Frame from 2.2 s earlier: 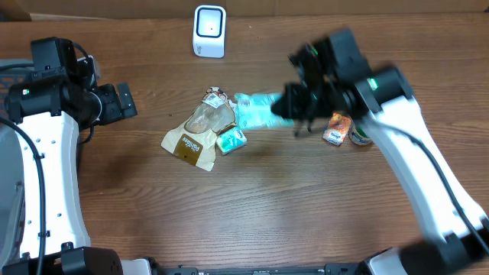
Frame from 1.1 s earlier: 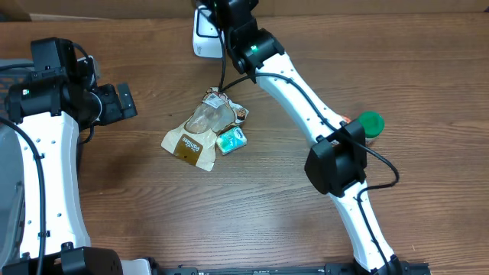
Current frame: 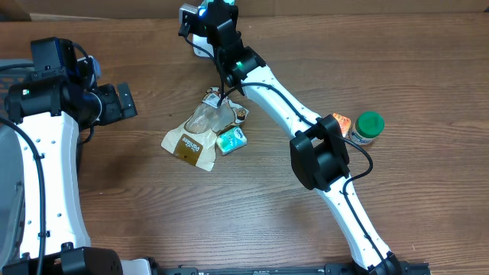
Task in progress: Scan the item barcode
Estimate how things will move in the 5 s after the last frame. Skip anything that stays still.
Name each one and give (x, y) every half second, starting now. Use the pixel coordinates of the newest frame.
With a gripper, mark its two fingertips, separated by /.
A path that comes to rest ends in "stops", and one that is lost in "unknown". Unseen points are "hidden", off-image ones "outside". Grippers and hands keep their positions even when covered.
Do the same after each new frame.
teal wipes packet: (216, 5) (218, 5) (222, 5) (266, 52) (310, 99) (318, 110) stops
small teal tissue pack: (231, 141) (231, 141) (231, 141) (231, 141) (231, 141) (231, 141) (231, 141) (231, 141) (231, 140) (233, 142) (243, 147)
robot's right gripper: (220, 4)/(220, 4) (218, 12)/(219, 11) (245, 2)/(245, 2) (327, 53)/(327, 53) (326, 100)/(326, 100) (323, 115)/(344, 122) (276, 111)/(291, 113) (241, 132)/(253, 134) (238, 139)/(248, 141) (246, 146)/(246, 146) (255, 140)/(267, 136)

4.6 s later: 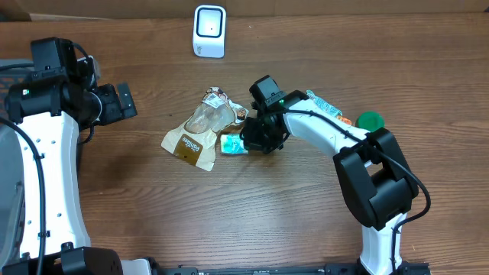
small teal tissue pack: (235, 144) (245, 148) (245, 148) (245, 148) (247, 154) (254, 153) (254, 153) (254, 153) (253, 149) (246, 131) (238, 113)
robot's right gripper: (249, 147)/(249, 147) (257, 137)/(273, 131) (236, 126)/(243, 128) (233, 132)/(239, 134) (231, 151)/(236, 152) (257, 156)/(264, 156) (267, 138)/(276, 135) (264, 154)/(271, 151) (266, 157)/(266, 157) (240, 150)/(240, 150) (244, 118)/(244, 118)

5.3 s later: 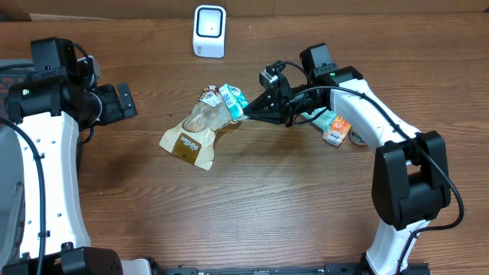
small teal tissue pack: (234, 102) (234, 115) (229, 99) (219, 59) (209, 20) (208, 8) (211, 13) (211, 13) hidden (282, 69) (318, 107)
robot's right gripper: (246, 115)/(246, 115) (244, 123)/(244, 123) (260, 118)/(260, 118) (236, 25)/(236, 25) (221, 0)/(221, 0) (220, 23)/(220, 23) (224, 19)/(224, 19) (224, 22)/(224, 22) (225, 33)/(225, 32) (306, 82)/(306, 82) (321, 117)/(336, 122)

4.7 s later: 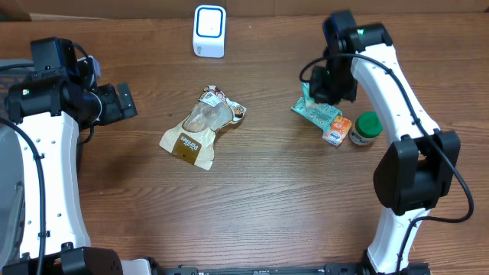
small teal tissue pack: (313, 95) (322, 115) stops
robot's right gripper: (320, 103)/(320, 103) (318, 116)/(339, 122) (283, 95)/(307, 102) (218, 120)/(242, 126) (201, 120)/(225, 130) (204, 118)/(224, 126) (201, 121)/(215, 125) (226, 115)/(235, 119) (201, 129)/(215, 130) (204, 127)/(208, 128) (209, 128)/(209, 128)

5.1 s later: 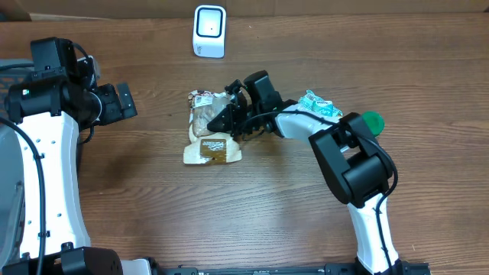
beige and brown snack pouch: (212, 128) (222, 105) (229, 104) (244, 77) (246, 58) (239, 46) (232, 34) (228, 29) (229, 30) (239, 35) (266, 74)
robot's right gripper: (212, 127)/(212, 127) (220, 108)/(220, 108) (229, 110)/(229, 110) (241, 105)/(241, 105) (245, 7)/(245, 7) (239, 1)/(239, 1) (240, 28)/(240, 28) (238, 27)/(238, 27) (233, 34)/(233, 34) (241, 32)/(241, 32) (267, 91)/(267, 91)

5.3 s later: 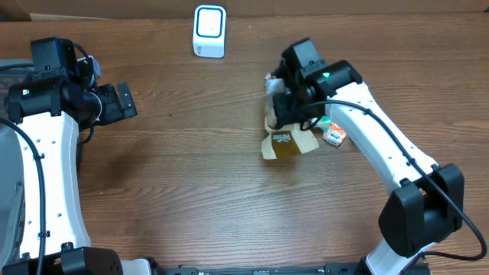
beige and brown snack pouch: (289, 116) (322, 112) (315, 123) (307, 135) (295, 139) stops
robot's right gripper: (284, 117)/(284, 117) (321, 111)/(321, 111) (327, 121)/(347, 126) (332, 94)/(361, 101) (320, 89)/(354, 91) (320, 121)/(364, 113) (325, 138)/(369, 135) (326, 120)/(372, 119) (332, 124)/(374, 112) (321, 164)/(356, 148) (320, 169)/(356, 152)

